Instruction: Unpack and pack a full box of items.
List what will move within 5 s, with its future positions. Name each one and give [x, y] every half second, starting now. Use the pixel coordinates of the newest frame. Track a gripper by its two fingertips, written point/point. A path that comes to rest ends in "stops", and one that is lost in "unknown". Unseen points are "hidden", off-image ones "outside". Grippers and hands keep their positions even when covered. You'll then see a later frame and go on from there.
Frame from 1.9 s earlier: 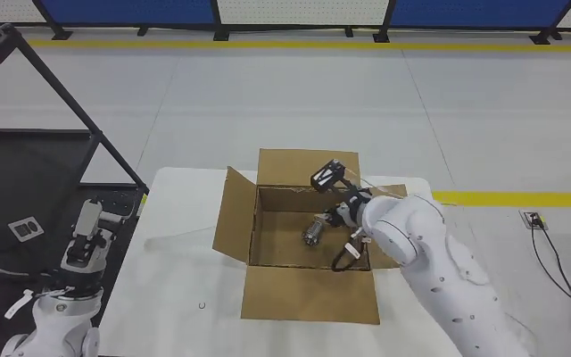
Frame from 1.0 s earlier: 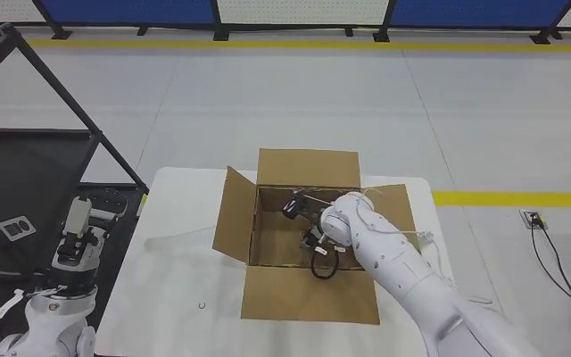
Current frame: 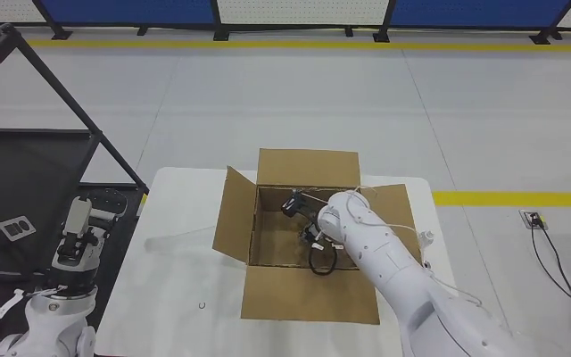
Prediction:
large flanged metal part: [311, 231] [308, 220] [303, 218] [315, 228] [324, 220] [442, 229] [435, 287] [406, 287] [404, 286] stops
robot's right gripper: [304, 239]/[318, 223] [300, 228]/[313, 211] [296, 229]/[308, 209] [306, 241]/[321, 219] [316, 233]/[332, 212] [428, 239]/[452, 225] [427, 299]/[445, 281] [399, 300]/[414, 282] [397, 293]/[412, 277] [396, 294]/[410, 277] [394, 297]/[415, 274]

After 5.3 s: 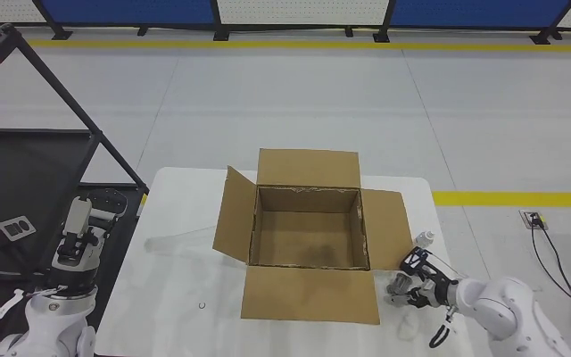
open cardboard box: [309, 229] [309, 229] [309, 229] [309, 229] [309, 229] [307, 230] [302, 234] [298, 237] [295, 239] stops
robot's left gripper: [112, 192]/[81, 202] [112, 192]/[81, 202] [112, 192]/[81, 202] [103, 192]/[69, 203] [101, 193]/[66, 203] [96, 191]/[59, 202] [94, 192]/[57, 202] [93, 193]/[55, 204] [92, 196]/[53, 207] [103, 193]/[67, 205] [116, 193]/[86, 203]
robot's right gripper: [393, 303]/[421, 271] [406, 292]/[435, 258] [415, 265]/[440, 243] [412, 241]/[428, 235] [401, 231]/[415, 229] [398, 228]/[399, 227] [392, 229]/[393, 229] [388, 236]/[390, 235] [383, 241]/[394, 237] [421, 267]/[444, 235] [435, 304]/[454, 261]

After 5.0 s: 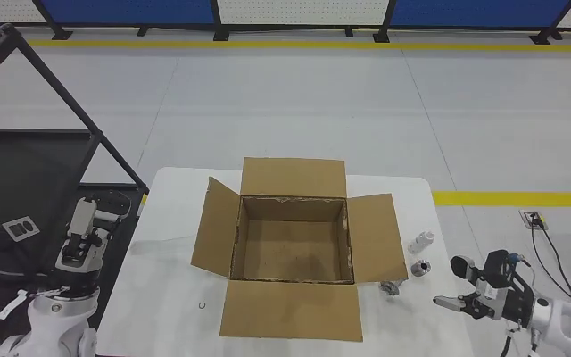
large flanged metal part: [392, 284] [394, 285] [396, 286] [398, 287] [393, 284] [390, 283] [396, 281] [421, 264] [423, 252] [373, 242] [323, 231]
robot's left gripper: [116, 193]/[86, 203] [114, 196]/[85, 203] [111, 193]/[79, 198] [105, 196]/[72, 201] [103, 196]/[69, 203] [100, 197]/[67, 204] [100, 198]/[67, 205] [103, 197]/[70, 206] [77, 200]/[35, 210] [49, 205]/outside [49, 207]/outside
robot's right gripper: [435, 304]/[454, 261] [419, 313]/[437, 264] [399, 319]/[416, 271] [392, 311]/[412, 268] [388, 307]/[409, 266] [384, 303]/[408, 265] [385, 290]/[398, 271] [419, 272]/[436, 252] [410, 266]/[429, 240] [335, 252]/[352, 226] [285, 234]/[301, 211]

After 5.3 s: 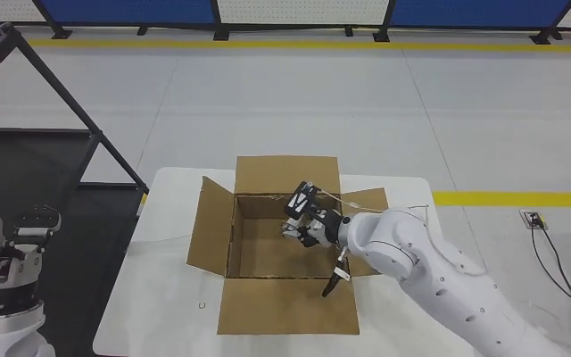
large flanged metal part: [293, 225] [288, 232] [286, 237] [287, 239] stops
robot's left gripper: [43, 209]/outside [65, 205]/[15, 214] stops
robot's right gripper: [285, 233]/[301, 210] [276, 246]/[291, 225] [279, 242]/[295, 225] [279, 245]/[295, 229] [272, 247]/[297, 221] [258, 249]/[284, 213] [270, 248]/[301, 199] [375, 229]/[432, 205] [415, 262]/[469, 253] [405, 273]/[450, 265] [416, 260]/[425, 258]

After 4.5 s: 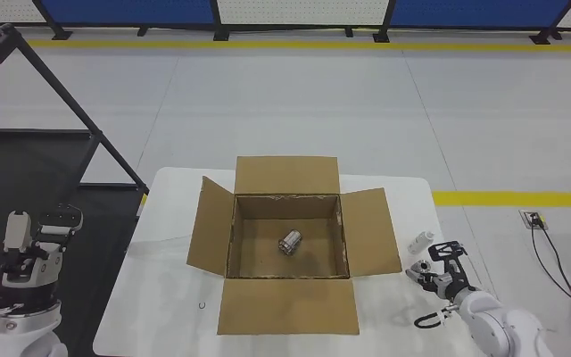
small metal cylinder: [420, 268] [421, 263] [428, 222] [383, 224] [338, 227] [301, 228] [301, 228] [300, 228] [297, 227] stops
robot's right gripper: [405, 273]/[450, 265] [416, 260]/[425, 258] [418, 218]/[429, 216] [321, 224]/[330, 216] [298, 234]/[304, 227] [303, 231]/[309, 225] [303, 233]/[312, 223] [300, 233]/[314, 217] [292, 231]/[307, 213] [315, 216]/[358, 186] [411, 213]/[470, 211]

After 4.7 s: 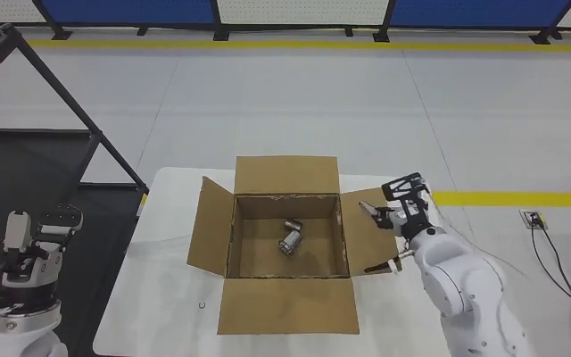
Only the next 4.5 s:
small white bottle: hidden hidden [421, 237] [425, 223] [402, 202] [358, 182] [299, 203] [262, 222] [251, 229] [251, 233]
robot's right gripper: [357, 206]/[412, 186] [417, 227]/[472, 225] [406, 238]/[451, 235] [418, 225]/[427, 224] [401, 196]/[412, 193] [342, 179]/[354, 173] [285, 209]/[294, 199] [247, 230]/[254, 220] [251, 238]/[257, 228] [254, 243]/[259, 234]

